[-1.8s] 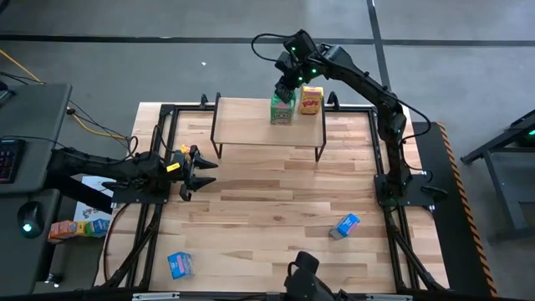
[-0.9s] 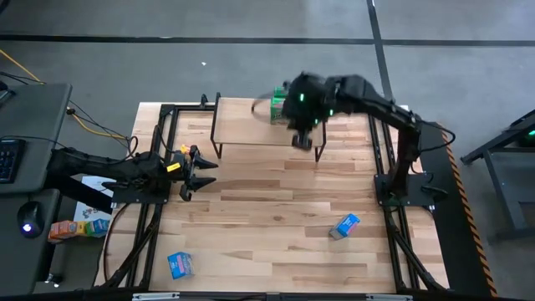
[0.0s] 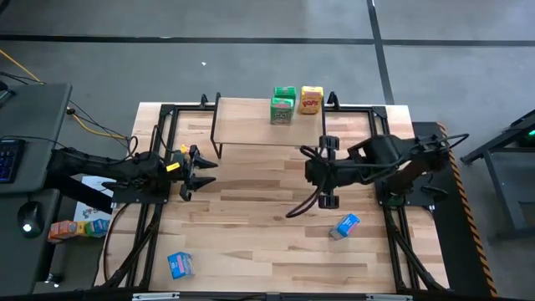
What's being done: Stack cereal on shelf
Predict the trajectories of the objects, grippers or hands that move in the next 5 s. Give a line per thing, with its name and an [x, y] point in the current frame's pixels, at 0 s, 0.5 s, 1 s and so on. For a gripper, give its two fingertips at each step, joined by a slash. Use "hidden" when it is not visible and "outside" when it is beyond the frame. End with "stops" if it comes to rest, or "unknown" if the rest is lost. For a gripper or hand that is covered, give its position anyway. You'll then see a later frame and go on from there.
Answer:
robot's left gripper: [218, 167]/[216, 179] [218, 165]/[216, 177] [216, 162]/[215, 175] [216, 163]/[215, 176] [216, 160]/[215, 173] [225, 164]/[225, 179] [195, 155]/[196, 169] [191, 150]/[189, 163] [193, 144]/[189, 157] [193, 144]/[189, 156] [193, 149]/[189, 161]
robot's right gripper: [308, 173]/[308, 173] [314, 178]/[314, 178] [322, 168]/[322, 167] [320, 166]/[323, 152] [319, 167]/[323, 152] [318, 168]/[321, 154] stops

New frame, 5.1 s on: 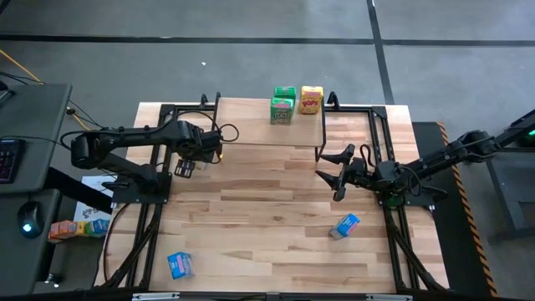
yellow cereal box: [191, 159] [191, 159] [198, 163] [220, 166] [255, 162] [274, 150] [286, 140] [281, 131] [275, 127] [272, 124] [267, 117]
robot's left gripper: [193, 149]/[189, 161] [191, 151]/[189, 158] [191, 155]/[190, 162] [209, 158]/[208, 166] [246, 152]/[244, 161] [273, 140]/[270, 149] [277, 131]/[275, 139] [272, 123]/[270, 131] [262, 124]/[261, 132] [263, 123]/[261, 131] [252, 118]/[254, 126]

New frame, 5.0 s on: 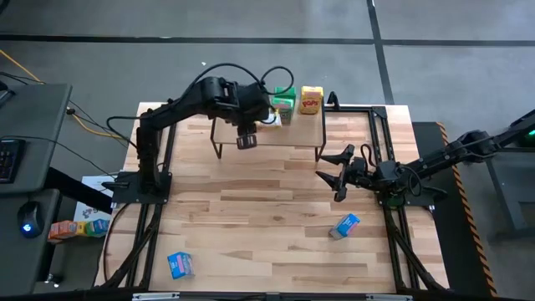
yellow cereal box: [267, 117] [269, 143] [273, 164] [273, 164] [279, 152] [295, 132] [303, 123] [305, 121] [308, 119] [311, 118] [313, 119]
robot's left gripper: [252, 118]/[254, 126] [257, 138]/[257, 146] [260, 156]/[258, 164] [264, 155]/[262, 164] [279, 151]/[276, 160] [298, 114]/[297, 123] [304, 118]/[304, 126] [309, 119]/[308, 127] [309, 114]/[309, 123] [312, 110]/[311, 121] [312, 107]/[311, 121]
robot's right gripper: [316, 171]/[319, 157] [316, 169]/[319, 155] [291, 159]/[292, 159] [284, 164]/[284, 164] [286, 162]/[286, 162] [319, 155]/[319, 155] stops

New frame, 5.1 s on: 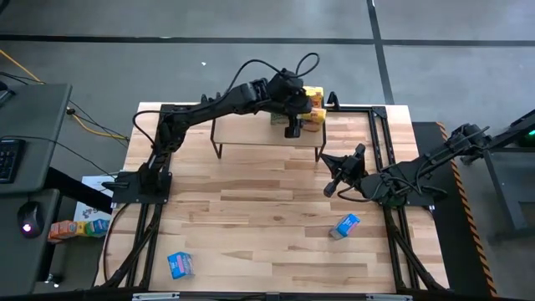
robot's left gripper: [312, 106]/[311, 120] [306, 96]/[306, 111] [288, 86]/[289, 100] [262, 110]/[262, 111] [235, 143]/[235, 143] [232, 151]/[232, 151] stops
robot's right gripper: [320, 155]/[320, 155] [320, 155]/[320, 155] [319, 156]/[319, 156] [318, 158]/[318, 158] [313, 145]/[313, 145] [316, 128]/[316, 128] [320, 121]/[320, 121] [328, 126]/[328, 126] [325, 116]/[325, 116] [320, 119]/[320, 119] [331, 136]/[331, 136]

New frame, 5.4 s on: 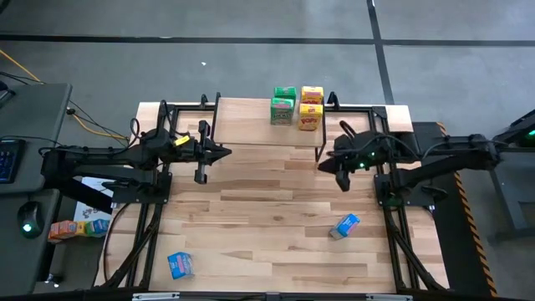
robot's right gripper: [318, 168]/[318, 167] [319, 195]/[325, 185] [351, 228]/[367, 226] [346, 226]/[362, 229] [342, 220]/[358, 223] [342, 222]/[358, 225] [343, 220]/[359, 220] [343, 222]/[360, 222] [341, 223]/[357, 222] [341, 224]/[355, 216] [339, 223]/[353, 215]

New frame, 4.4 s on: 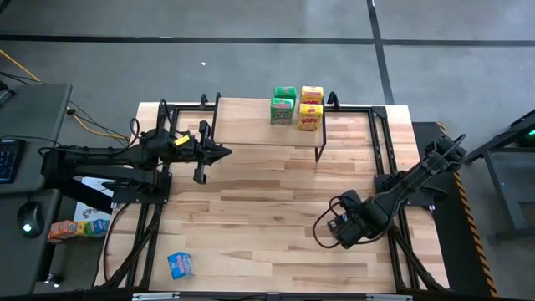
blue cereal box: hidden hidden [344, 227] [344, 227] hidden hidden hidden hidden [283, 203] [278, 206] [275, 207]
robot's left gripper: [232, 151]/[232, 151] [232, 151]/[232, 151] [232, 151]/[232, 151] [232, 151]/[232, 151] [232, 151]/[232, 151] [229, 152]/[229, 152] [223, 152]/[223, 152] [223, 151]/[223, 151] [222, 170]/[222, 170] [257, 183]/[252, 196] [272, 193]/[266, 208]
robot's right gripper: [341, 223]/[355, 217] [340, 224]/[353, 216] [341, 221]/[357, 221] [341, 220]/[358, 221] [339, 222]/[356, 223] [336, 223]/[352, 223] [338, 223]/[353, 222] [339, 226]/[346, 225] [293, 209]/[298, 203] [277, 209]/[280, 202] [276, 210]/[278, 203]

